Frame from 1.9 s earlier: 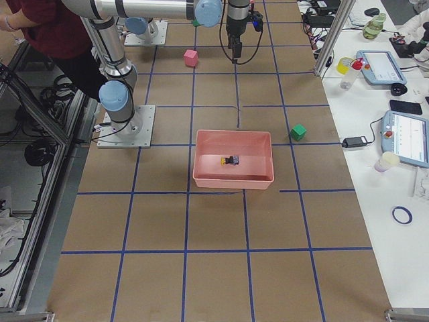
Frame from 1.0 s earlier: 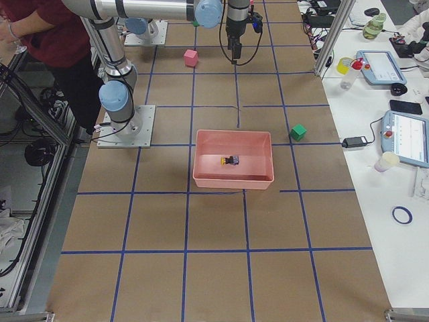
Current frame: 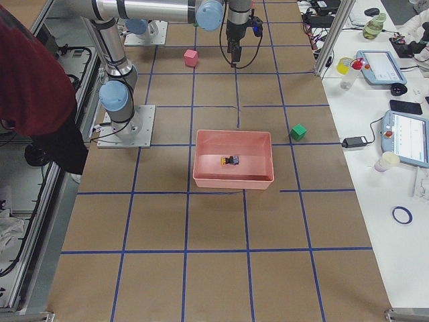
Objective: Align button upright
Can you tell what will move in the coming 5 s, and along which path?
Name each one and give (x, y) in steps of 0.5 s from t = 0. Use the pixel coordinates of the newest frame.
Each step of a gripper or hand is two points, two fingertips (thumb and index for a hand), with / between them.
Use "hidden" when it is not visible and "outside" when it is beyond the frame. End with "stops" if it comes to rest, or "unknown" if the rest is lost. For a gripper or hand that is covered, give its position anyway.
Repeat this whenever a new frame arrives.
robot's right gripper: (230, 53)/(233, 67) (235, 65)/(237, 79) (235, 96)/(234, 111) (233, 130)/(232, 147) (235, 143)/(233, 159) (233, 148)/(231, 165) (231, 150)/(229, 167) (229, 154)/(227, 167) (229, 160)/(229, 163) (232, 154)/(232, 154) (231, 149)/(230, 154)

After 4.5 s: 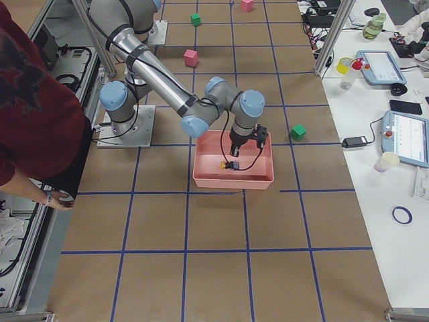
bystander's hand: (68, 196)/(74, 203) outside outside outside outside outside (34, 177)/(36, 184) (16, 166)/(13, 171) outside outside outside
robot's right gripper: (232, 154)/(232, 154) (231, 149)/(230, 155) (223, 145)/(221, 161) (221, 149)/(217, 166) (217, 150)/(214, 167) (216, 152)/(213, 168) (228, 152)/(225, 169) (236, 152)/(232, 169) (235, 152)/(231, 169) (233, 154)/(229, 171) (230, 158)/(227, 168)

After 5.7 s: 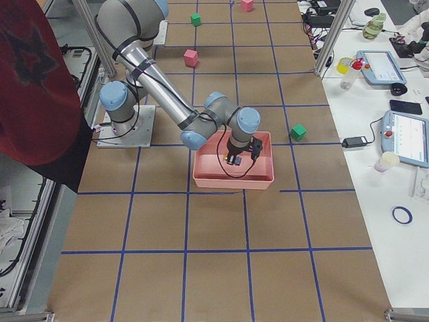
yellow-capped push button: (233, 160) (237, 152) (241, 144) (244, 130) (247, 114) (249, 100) (249, 92) (249, 83) (250, 79) (250, 76) (251, 73)
robot's right gripper: (230, 157)/(228, 163) (235, 149)/(234, 155) (238, 142)/(236, 148) (242, 129)/(242, 135) (246, 115)/(245, 120) (245, 98)/(246, 103) (246, 87)/(246, 92) (247, 82)/(247, 87) (247, 78)/(248, 82) (248, 75)/(248, 79) (248, 71)/(248, 76)

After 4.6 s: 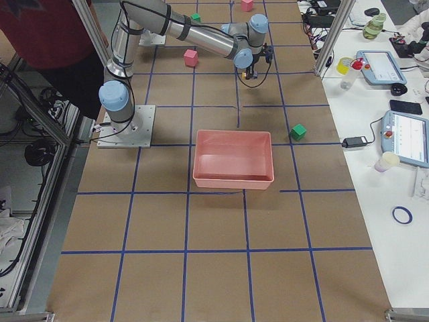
robot's right gripper: (247, 74)/(248, 78) (249, 70)/(249, 75) (250, 70)/(250, 74) (250, 69)/(251, 73) (250, 67)/(250, 71) (249, 67)/(249, 71) (247, 67)/(248, 71) (247, 67)/(247, 72) (247, 67)/(247, 72) (248, 63)/(249, 71) (250, 60)/(251, 72)

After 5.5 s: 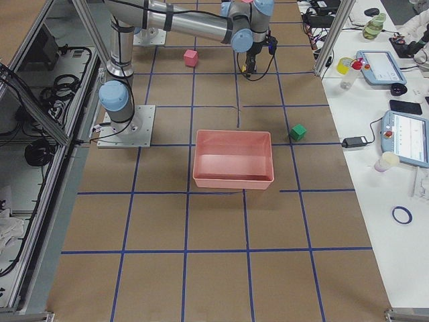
yellow-capped push button: (249, 68) (249, 68) (249, 68) (249, 68) (249, 68) (249, 68) (249, 68) (250, 66) (251, 61) (248, 57) (246, 53)
robot's left gripper: (231, 11)/(232, 18) (239, 32)/(239, 39) (244, 48)/(244, 56) (246, 58)/(245, 66) (248, 60)/(248, 69) (249, 61)/(250, 69) (250, 64)/(250, 70) (249, 66)/(250, 69) (252, 59)/(252, 63) (246, 51)/(247, 54) (241, 52)/(245, 53)
robot's right gripper: (248, 64)/(248, 76) (232, 56)/(232, 69) (228, 57)/(229, 69) stops

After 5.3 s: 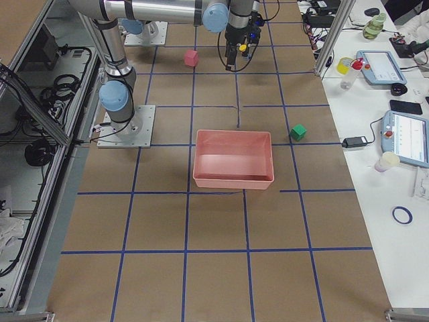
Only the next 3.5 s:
yellow-capped push button: (244, 50) (241, 57) (239, 62) (237, 67) stops
robot's left gripper: (244, 51)/(249, 51) (241, 57)/(246, 58) (237, 63)/(242, 64) (237, 65)/(242, 66) (235, 63)/(245, 65) (240, 50)/(254, 52) (237, 13)/(250, 14) outside

